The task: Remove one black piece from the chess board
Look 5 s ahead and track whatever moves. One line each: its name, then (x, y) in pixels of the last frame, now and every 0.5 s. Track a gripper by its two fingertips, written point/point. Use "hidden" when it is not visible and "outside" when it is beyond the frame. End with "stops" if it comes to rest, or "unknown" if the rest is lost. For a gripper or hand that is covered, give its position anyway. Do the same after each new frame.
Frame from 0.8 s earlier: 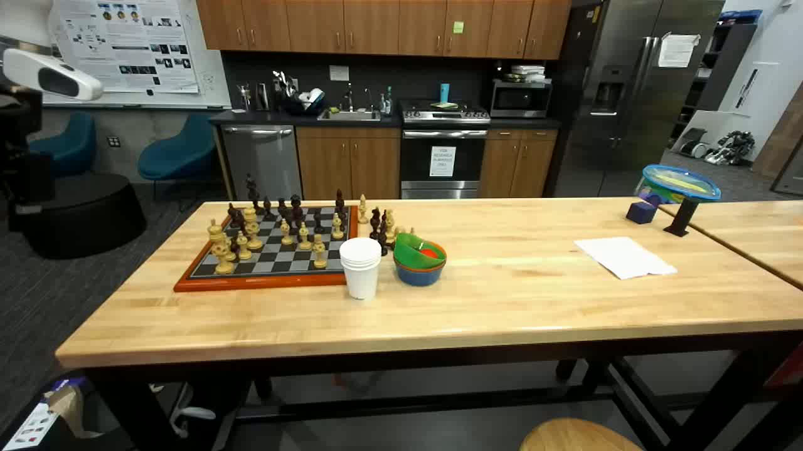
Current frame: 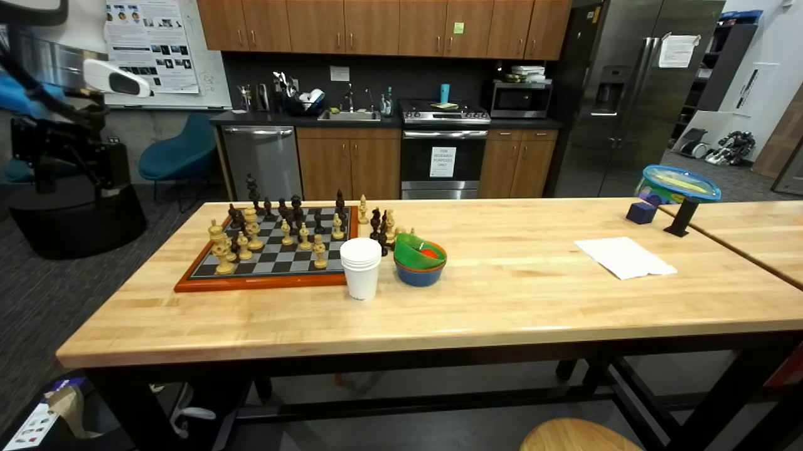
black chess piece: (317, 222) (317, 222) (317, 222) (317, 222) (317, 222) (317, 222) (317, 222) (315, 222) (313, 221) (312, 213) (318, 180)
gripper: (104, 213)/(50, 196) (191, 183)/(147, 178) (202, 180)/(158, 176) (248, 183)/(209, 180) (294, 191)/(258, 186) (312, 197)/(278, 192) (321, 205)/(288, 199) (323, 213)/(293, 207) (314, 216)/(303, 214) (312, 207)/(309, 206) (317, 173)/(313, 173)

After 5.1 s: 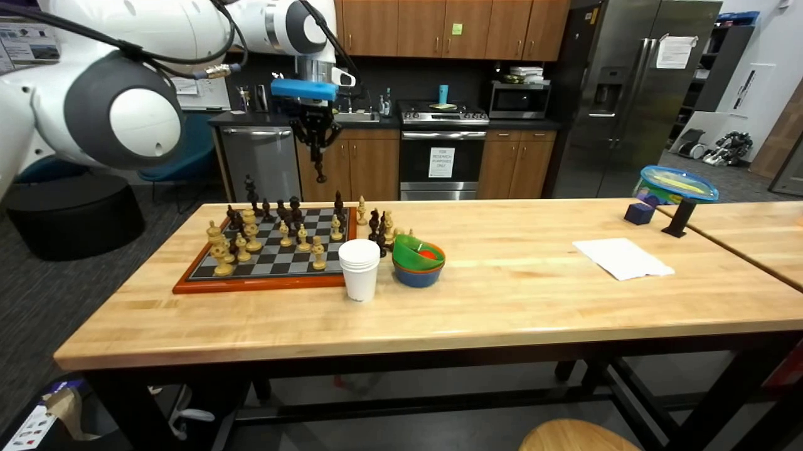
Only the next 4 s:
black chess piece: (320, 170) (338, 183) (356, 195) (364, 193) (375, 185) (402, 195) (412, 212) (411, 224) (423, 236)
gripper: (318, 163)/(315, 162) (318, 160)/(315, 160) (347, 179)/(344, 179) (364, 188)/(360, 187) (373, 176)/(370, 175) (401, 188)/(397, 188) (408, 206)/(405, 205) (405, 217)/(402, 216) (407, 211)/(392, 206)

